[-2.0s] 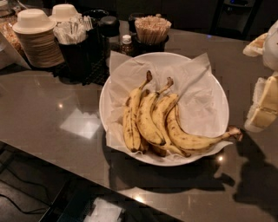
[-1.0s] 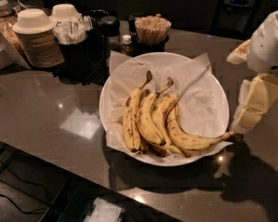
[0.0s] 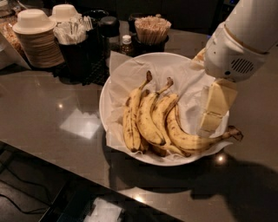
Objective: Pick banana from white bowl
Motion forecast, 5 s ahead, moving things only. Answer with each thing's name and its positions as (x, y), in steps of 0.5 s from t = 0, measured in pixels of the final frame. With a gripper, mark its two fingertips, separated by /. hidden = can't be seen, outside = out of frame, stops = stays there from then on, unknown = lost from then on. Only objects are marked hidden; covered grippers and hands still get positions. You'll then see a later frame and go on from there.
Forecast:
robot gripper: (190, 65)/(202, 136) (190, 67)/(202, 137) (190, 80)/(201, 147) (191, 89)/(198, 157) (192, 97)/(196, 167) (193, 105)/(191, 175) (193, 111)/(184, 178) (186, 122)/(179, 164) (183, 127)/(178, 154) (182, 129)/(179, 148) (181, 131)/(180, 141)

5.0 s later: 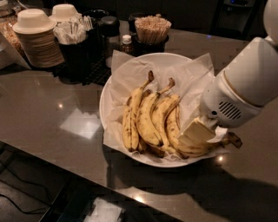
spotted yellow banana: (192, 144) (192, 144) (192, 144) (192, 144) (193, 144) (193, 139) (192, 134) (198, 127) (205, 115) (210, 94) (215, 65)
robot gripper: (181, 131)/(180, 141) (183, 126)/(174, 155) (188, 118)/(174, 158) (184, 127)/(174, 156) (186, 131)/(178, 159) (188, 131)/(181, 154) (190, 131)/(185, 150) (194, 121)/(191, 138) (199, 105)/(198, 122) (206, 83)/(210, 99) (224, 56)/(233, 73)

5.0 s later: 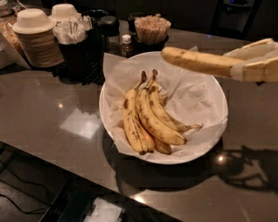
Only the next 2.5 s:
spotted yellow banana: (215, 65) (221, 67) (227, 69) (231, 67) (229, 57) (217, 60)
robot gripper: (224, 56)/(233, 73) (229, 57)/(239, 77) (235, 59)/(244, 82) (239, 56)/(249, 82) (241, 46)/(251, 75) (225, 49)/(234, 78)

